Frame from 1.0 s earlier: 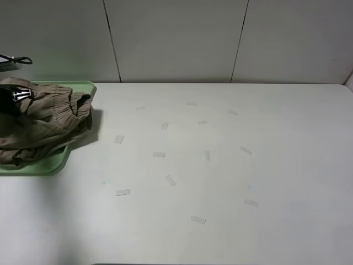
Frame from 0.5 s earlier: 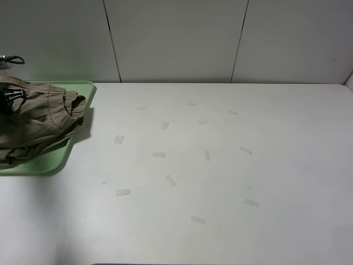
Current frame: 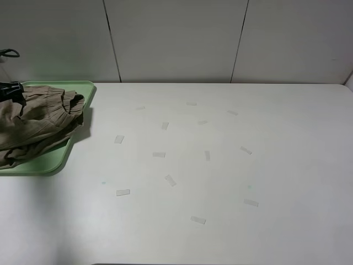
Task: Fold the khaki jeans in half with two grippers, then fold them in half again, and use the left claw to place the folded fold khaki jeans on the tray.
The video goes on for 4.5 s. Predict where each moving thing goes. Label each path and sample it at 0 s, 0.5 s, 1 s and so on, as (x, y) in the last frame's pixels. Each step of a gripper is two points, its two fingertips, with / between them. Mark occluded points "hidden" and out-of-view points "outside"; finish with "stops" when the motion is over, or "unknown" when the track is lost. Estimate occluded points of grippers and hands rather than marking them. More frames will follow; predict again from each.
left gripper: (25, 105)/(13, 112) (7, 94)/(1, 96) (7, 94)/(0, 94) outside outside outside outside outside outside outside

